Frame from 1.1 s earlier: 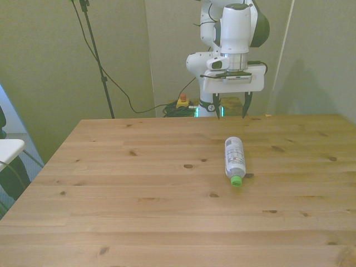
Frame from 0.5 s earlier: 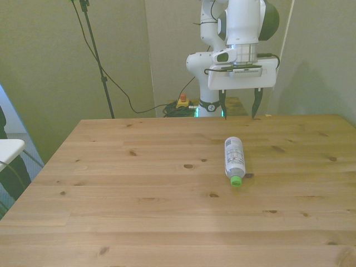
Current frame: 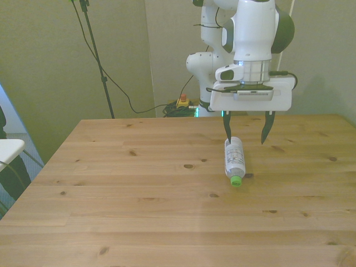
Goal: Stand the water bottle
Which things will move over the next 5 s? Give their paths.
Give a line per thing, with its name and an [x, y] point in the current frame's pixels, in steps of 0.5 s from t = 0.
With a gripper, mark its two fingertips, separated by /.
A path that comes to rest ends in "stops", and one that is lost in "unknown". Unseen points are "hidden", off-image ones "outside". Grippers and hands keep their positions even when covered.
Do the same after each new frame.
white-labeled water bottle with green cap: [235, 160] [235, 160] [235, 160] [234, 160] [233, 160] [232, 158] [227, 154] [225, 153] [226, 180] [225, 202] [225, 210]
robot gripper: [230, 144]/[262, 144] [222, 164]/[254, 167] [217, 180]/[248, 185] [217, 182]/[245, 187] [222, 184]/[238, 186] [224, 179]/[237, 182] [224, 157]/[240, 160] [220, 140]/[238, 145] [218, 161]/[236, 167] [216, 180]/[234, 187] [214, 189]/[233, 197]

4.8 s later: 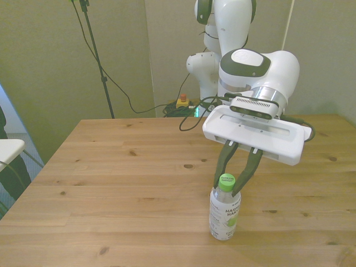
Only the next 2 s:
robot gripper: [215, 189]/[233, 197] [214, 189]/[233, 197] [222, 173]/[246, 180] [231, 158]/[259, 164] [240, 142]/[273, 147]

